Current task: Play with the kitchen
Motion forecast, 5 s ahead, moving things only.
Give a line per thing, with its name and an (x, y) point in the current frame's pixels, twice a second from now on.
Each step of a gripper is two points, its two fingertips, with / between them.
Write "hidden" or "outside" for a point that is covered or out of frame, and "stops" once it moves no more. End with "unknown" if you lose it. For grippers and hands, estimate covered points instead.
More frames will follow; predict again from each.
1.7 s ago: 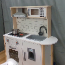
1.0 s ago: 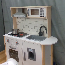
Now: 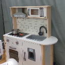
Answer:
white oven door with window and grey handle: (14, 56) (14, 56) (14, 56) (14, 56) (14, 56) (13, 57) (13, 57) (12, 57) (9, 58) (8, 58) (7, 58)
white robot gripper: (5, 42)/(6, 49) (8, 44)/(9, 51) (11, 45)/(11, 52) (13, 46)/(13, 53) (14, 45)/(14, 52) (14, 47)/(14, 51) (13, 48)/(13, 51) (11, 49)/(11, 50) (8, 50)/(8, 51) (6, 50)/(6, 51) (5, 48)/(6, 52)

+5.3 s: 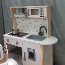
white robot gripper: (5, 47)/(6, 53) (1, 46)/(2, 52) outside outside outside outside outside outside outside outside outside

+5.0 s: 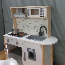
white robot gripper: outside outside outside outside (0, 28)/(0, 34) (1, 31)/(2, 35) (4, 33)/(4, 37) (8, 36)/(6, 40) (10, 40)/(9, 43) (13, 44)/(12, 47) (13, 45)/(13, 47)

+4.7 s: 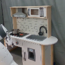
white oven door with window and grey handle: (7, 58) (7, 58) hidden hidden hidden hidden hidden hidden hidden (4, 58) (3, 57)
white robot gripper: (13, 44)/(13, 47) (13, 45)/(13, 48) (14, 46)/(14, 48) (14, 47)/(14, 49) (14, 48)/(15, 51) (14, 49)/(14, 52) (12, 50)/(13, 53) (9, 50)/(10, 54) (6, 50)/(7, 54) (4, 51)/(4, 55) (3, 51)/(3, 56)

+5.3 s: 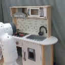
white robot gripper: (2, 51)/(2, 56) (2, 51)/(2, 56) (2, 50)/(2, 56) (2, 49)/(2, 55) (3, 47)/(3, 53) (4, 45)/(3, 51) (4, 44)/(3, 50) (4, 43)/(2, 50) (3, 43)/(2, 49) (3, 41)/(1, 48) (3, 40)/(2, 46)

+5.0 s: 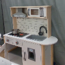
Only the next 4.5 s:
white robot gripper: (3, 40)/(2, 46) (2, 38)/(2, 45) (1, 37)/(1, 43) (0, 35)/(1, 41) (0, 34)/(1, 39) (1, 35)/(3, 40) (2, 36)/(6, 40) (5, 38)/(8, 41) (8, 38)/(11, 41) (9, 39)/(13, 41)

